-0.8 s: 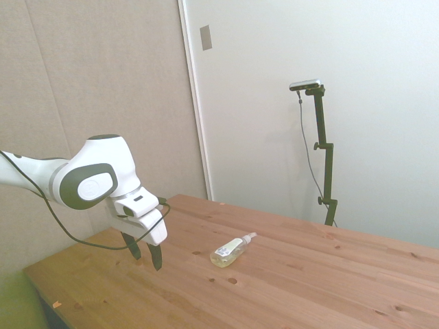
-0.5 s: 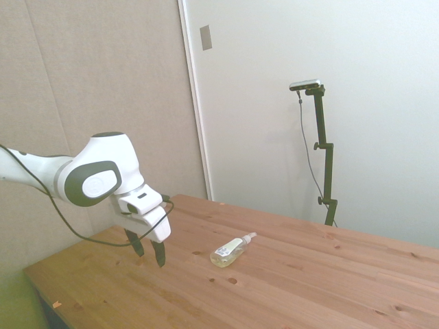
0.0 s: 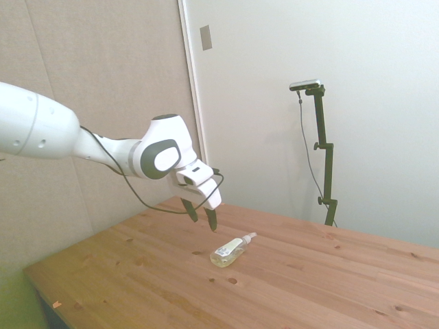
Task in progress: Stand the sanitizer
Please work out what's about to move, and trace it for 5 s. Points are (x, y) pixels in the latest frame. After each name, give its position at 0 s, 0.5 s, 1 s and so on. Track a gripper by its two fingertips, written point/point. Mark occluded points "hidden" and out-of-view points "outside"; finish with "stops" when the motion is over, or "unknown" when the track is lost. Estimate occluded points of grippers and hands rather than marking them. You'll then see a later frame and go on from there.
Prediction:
clear sanitizer pump bottle: (231, 252) (231, 252) (231, 252) (231, 252) (231, 252) (232, 252) (234, 244) (237, 232) (245, 224) (249, 222) (248, 224)
gripper: (211, 227)/(195, 219) (248, 227)/(232, 219) (258, 234)/(243, 226) (261, 242)/(245, 233) (261, 243)/(247, 235) (257, 241)/(250, 237) (253, 238)/(252, 237) (258, 213)/(257, 212) (255, 200)/(254, 199) (253, 197)/(252, 196) (250, 201)/(249, 200)

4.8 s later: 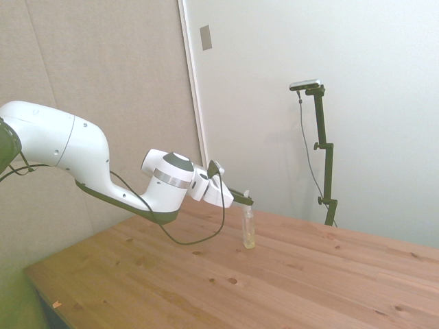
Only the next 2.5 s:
gripper: (250, 201)/(249, 199) (250, 204)/(248, 202) (244, 213)/(238, 205) (221, 227)/(211, 217) (206, 235)/(189, 228) (184, 256)/(163, 248)

